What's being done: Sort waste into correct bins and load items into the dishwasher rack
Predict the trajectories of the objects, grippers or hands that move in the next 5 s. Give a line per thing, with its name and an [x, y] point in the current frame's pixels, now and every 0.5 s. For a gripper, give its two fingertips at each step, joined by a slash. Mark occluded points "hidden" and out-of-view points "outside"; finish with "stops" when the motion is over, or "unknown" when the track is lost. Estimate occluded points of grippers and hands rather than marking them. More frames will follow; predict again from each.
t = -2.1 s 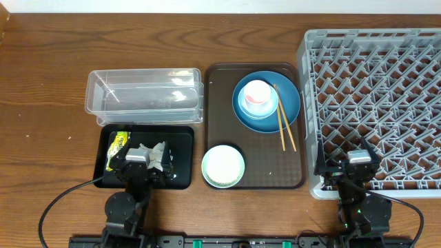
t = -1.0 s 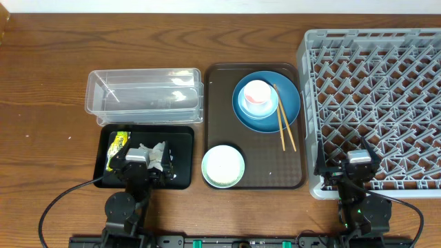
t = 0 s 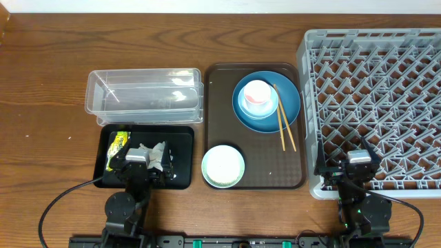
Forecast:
left gripper: [129, 140]/[167, 141] [129, 140]/[167, 141] [125, 140]/[162, 143] [119, 141]/[154, 145] [112, 141]/[146, 147] [116, 144]/[149, 151] [126, 148]/[157, 155] [134, 149]/[164, 158] [138, 150]/[167, 159] [143, 152]/[164, 158] [147, 153]/[155, 156]

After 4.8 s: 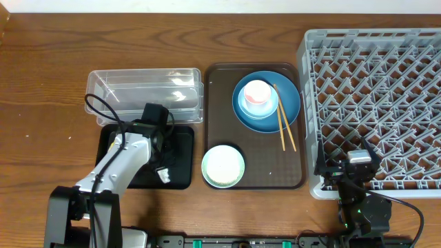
crumpled white napkin: [154, 162] [148, 163] [147, 163] [147, 163] [147, 163] [150, 161] [152, 137] [154, 112] [157, 94] [158, 99] [158, 99]
left gripper: [148, 154]/[157, 156] [145, 152]/[152, 155] [139, 150]/[152, 153] [136, 149]/[158, 155] [142, 153]/[160, 158] [147, 154]/[153, 155] [148, 131]/[153, 132] [148, 108]/[154, 109] [151, 92]/[157, 93] [144, 94]/[167, 99] [98, 127]/[124, 128]

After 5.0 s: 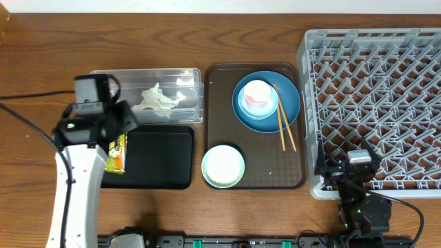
yellow snack wrapper: [117, 152] [117, 152] [117, 152] [121, 153] [125, 153] hidden hidden hidden [119, 89] [132, 97] [132, 97]
left gripper: [98, 127]/[124, 128] [101, 139]/[127, 140] [107, 149]/[130, 148] [115, 152]/[129, 151] [115, 150]/[130, 148] [118, 152]/[129, 151] [118, 149]/[125, 148] [112, 121]/[117, 119] [116, 92]/[122, 88] [129, 106]/[136, 103] [136, 127]/[147, 128]

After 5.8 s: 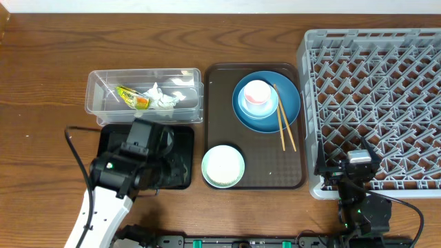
left gripper: [147, 161]/[163, 167] [167, 145]/[183, 154] [185, 140]/[201, 150] [191, 137]/[206, 148] [197, 135]/[211, 146] [213, 141]/[227, 153] [231, 152]/[244, 166] [233, 154]/[246, 167] [235, 157]/[248, 169] stops

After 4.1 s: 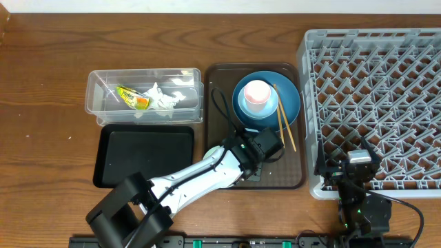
left gripper: [235, 157]/[248, 169] [235, 158]/[249, 170] [235, 160]/[249, 170] [235, 160]/[249, 170] [236, 161]/[249, 170] [238, 163]/[248, 169] [240, 165]/[247, 169] [241, 165]/[245, 168] [237, 163]/[241, 166] [221, 153]/[226, 156] [185, 136]/[188, 136]

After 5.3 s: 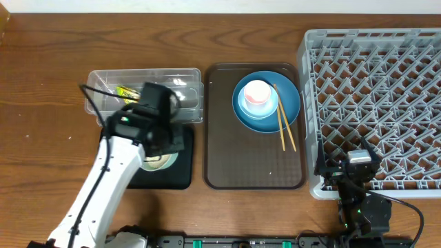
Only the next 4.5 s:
mint green bowl: [157, 149] [148, 147] [141, 147] [145, 144] [150, 143] [151, 144] [154, 146] [153, 145] [151, 141] [150, 140]
white rice: [155, 152] [143, 149] [134, 149] [136, 149] [140, 153] [140, 158] [140, 164] stops
left gripper: [160, 128]/[162, 125] [147, 132]/[149, 128] [144, 138]/[147, 136] [145, 136]/[148, 133] [148, 136]/[152, 133] [149, 137]/[153, 134] [150, 138]/[155, 135] [150, 136]/[154, 133] [148, 134]/[152, 132] [147, 133]/[150, 130]

